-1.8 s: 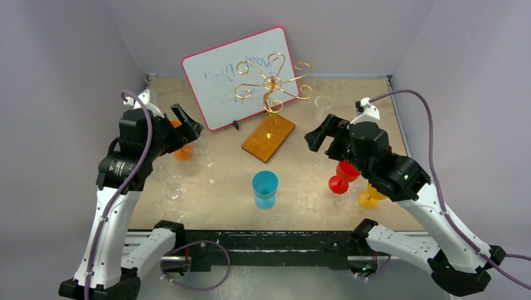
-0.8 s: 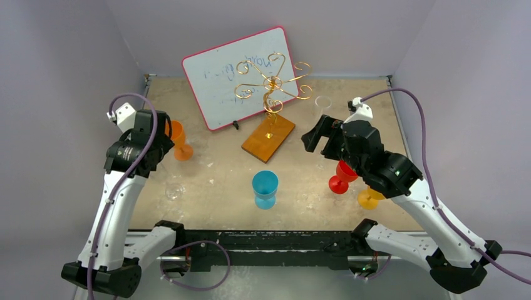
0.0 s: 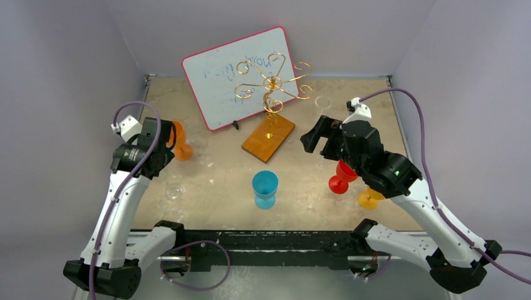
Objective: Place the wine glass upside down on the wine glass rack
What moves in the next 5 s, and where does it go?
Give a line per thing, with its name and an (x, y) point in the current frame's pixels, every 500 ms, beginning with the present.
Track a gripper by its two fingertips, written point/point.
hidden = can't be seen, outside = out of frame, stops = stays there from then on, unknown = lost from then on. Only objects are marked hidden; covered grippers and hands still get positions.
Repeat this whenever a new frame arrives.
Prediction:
clear champagne flute: (163, 174) (163, 174) (172, 172) (181, 163) (197, 146) (216, 139) (233, 141) (238, 143) stops
robot's left gripper: (155, 164)/(162, 157) (161, 164)/(162, 163) (162, 163)/(163, 163) (172, 149)/(173, 149) (184, 137)/(185, 136) (195, 128)/(196, 127) (209, 132)/(210, 132) (214, 133)/(214, 133) stops
robot's right gripper: (303, 137)/(328, 142) (303, 137)/(328, 142) (306, 137)/(331, 141) (314, 134)/(339, 135) (317, 126)/(337, 117) (297, 138)/(309, 119) (290, 154)/(294, 134) (290, 161)/(290, 143) (287, 159)/(286, 145) (282, 157)/(279, 146) (290, 148)/(290, 134)

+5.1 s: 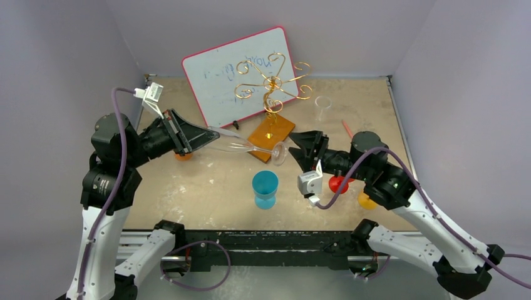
clear champagne flute: (242, 144) (242, 145) (241, 143) (241, 142) (241, 140) (248, 128) (265, 81) (300, 39) (323, 24) (325, 33) (319, 43)
robot's left gripper: (218, 133)/(218, 133) (218, 134)/(218, 133) (219, 132)/(219, 132) (219, 129)/(220, 129) (218, 121)/(220, 120) (194, 114)/(207, 109) (169, 121)/(191, 110) (184, 137)/(207, 127) (197, 144)/(217, 137) (204, 150)/(224, 148) (206, 151)/(226, 149)
robot's right gripper: (288, 148)/(288, 135) (285, 153)/(282, 140) (280, 156)/(277, 147) (277, 160)/(274, 154) (274, 166)/(273, 166) (276, 159)/(276, 159) (272, 132)/(273, 132) (284, 66)/(284, 65) (304, 41)/(305, 41) (309, 35)/(309, 35) (306, 40)/(307, 41)

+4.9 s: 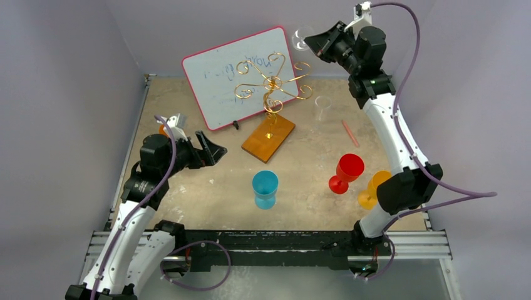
clear champagne flute: (320, 41) (308, 56) (302, 62) (297, 69) (297, 72) (300, 75) (301, 75) (301, 74) (302, 74) (300, 75) (298, 77)
robot's right gripper: (307, 39)/(308, 39) (299, 48)/(299, 49) (296, 53)/(296, 53) (293, 60)/(293, 60) (294, 62)/(294, 62) (297, 65)/(298, 66) (303, 66)/(303, 67) (309, 63)/(309, 63) (303, 61)/(303, 61) stops

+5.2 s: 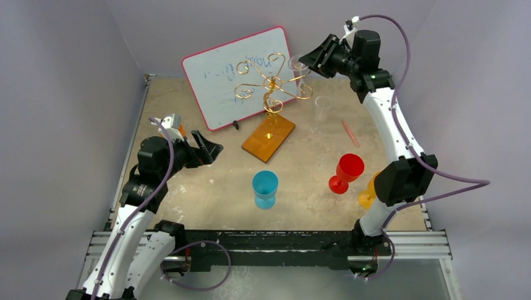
robot's left gripper: (201, 149)/(221, 146) (201, 149)/(221, 146) (200, 149)/(221, 146) (199, 149)/(220, 146) (192, 150)/(214, 144) (165, 138)/(185, 130) (170, 139)/(185, 136) (163, 123)/(178, 118) (170, 119)/(177, 115) (172, 121)/(179, 116) (172, 124)/(177, 121)
robot's right gripper: (300, 59)/(307, 64) (301, 58)/(309, 64) (301, 58)/(312, 64) (301, 59)/(314, 66) (304, 57)/(322, 64) (325, 77)/(347, 80) (328, 90)/(350, 88) (330, 93)/(351, 90) (329, 96)/(350, 93) (326, 96)/(345, 93) (323, 97)/(341, 94)

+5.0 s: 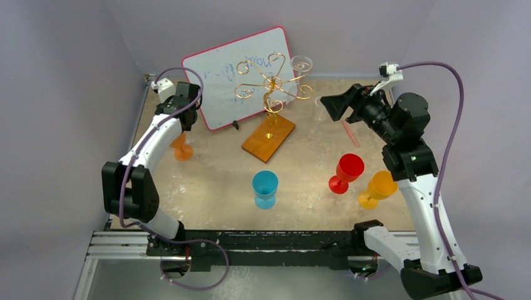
orange wine glass: (177, 138) (179, 143) (183, 147) (186, 152) (198, 153) (214, 144) (229, 139) (234, 138) (236, 137) (240, 130) (245, 111)
robot's left gripper: (172, 124)/(178, 121) (173, 123)/(173, 123) (173, 125)/(174, 124) (188, 133)/(188, 133) (198, 136)/(199, 136) (210, 127)/(211, 127) (221, 123)/(221, 123) (224, 122)/(224, 122) (224, 120)/(225, 120) (212, 115)/(221, 110) (183, 114)/(204, 104)
robot's right gripper: (323, 97)/(341, 94) (323, 98)/(341, 94) (317, 104)/(333, 99) (289, 134)/(300, 119) (279, 147)/(282, 129) (264, 162)/(261, 148) (267, 161)/(263, 151) (267, 155)/(264, 149) (264, 154)/(264, 154) (265, 154)/(265, 154) (264, 142)/(264, 142)

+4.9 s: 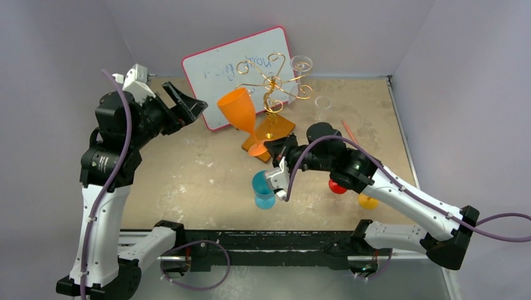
orange wine glass: (242, 117) (264, 70) (327, 35) (329, 56) (327, 73) (321, 80) (317, 83) (312, 86) (304, 88) (300, 90) (301, 94)
robot's left gripper: (185, 113)/(205, 103) (184, 127)/(207, 118) (188, 135)/(211, 126) (195, 136)/(216, 127) (194, 137)/(215, 127) (193, 137)/(213, 128) (192, 135)/(212, 126) (191, 137)/(212, 127) (191, 138)/(212, 129) stops
robot's right gripper: (264, 145)/(264, 144) (266, 110)/(266, 109) (304, 69)/(304, 68) (323, 63)/(323, 63) (320, 74)/(320, 74) (318, 76)/(318, 76) (315, 78)/(315, 78) (310, 81)/(310, 81) (302, 82)/(302, 82) (297, 86)/(297, 86) (299, 90)/(299, 90)

